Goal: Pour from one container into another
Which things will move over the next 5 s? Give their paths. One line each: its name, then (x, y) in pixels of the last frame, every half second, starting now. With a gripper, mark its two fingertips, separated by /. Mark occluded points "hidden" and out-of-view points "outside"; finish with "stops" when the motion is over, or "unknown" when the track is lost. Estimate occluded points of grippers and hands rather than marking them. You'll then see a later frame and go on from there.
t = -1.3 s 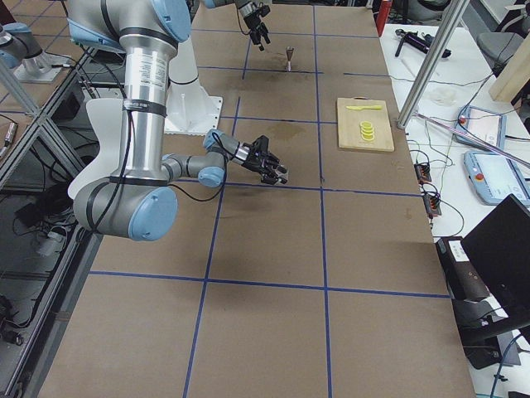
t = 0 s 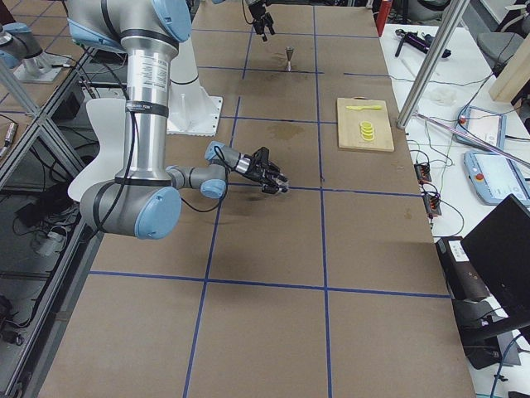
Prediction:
robot's left gripper: (272, 40)/(265, 46) (272, 39)/(264, 44) (272, 38)/(264, 43) (271, 38)/(263, 43) (269, 35)/(261, 38) (263, 36)/(255, 38) (268, 29)/(260, 34) (298, 7)/(289, 17) outside/(311, 3) outside outside
robot's right gripper: (288, 182)/(287, 191) (287, 181)/(287, 192) (285, 176)/(284, 193) (284, 179)/(283, 196) (276, 170)/(276, 188) (261, 170)/(261, 189) (249, 168)/(249, 186) (242, 161)/(242, 178) (249, 157)/(249, 172) (272, 150)/(276, 165) (297, 161)/(305, 179)

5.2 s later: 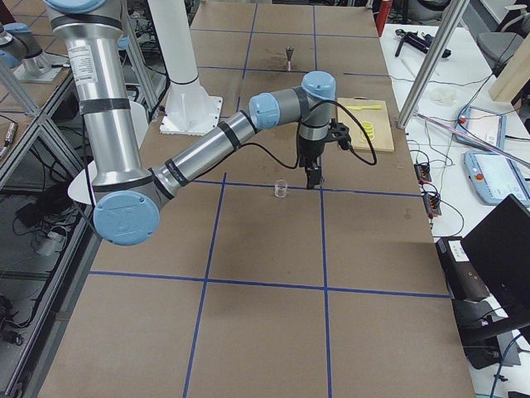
robot's left gripper: outside outside outside outside/(309, 0) outside/(310, 2) outside/(308, 3) outside/(306, 4) outside/(307, 3) outside/(307, 3) (306, 0)/(306, 7) (305, 1)/(305, 8)
robot's right gripper: (302, 169)/(310, 189) (294, 201)/(301, 226) (294, 218)/(297, 244) (294, 228)/(295, 255) (296, 245)/(297, 274) (297, 263)/(297, 293) (298, 264)/(298, 295) (300, 263)/(299, 294) stops

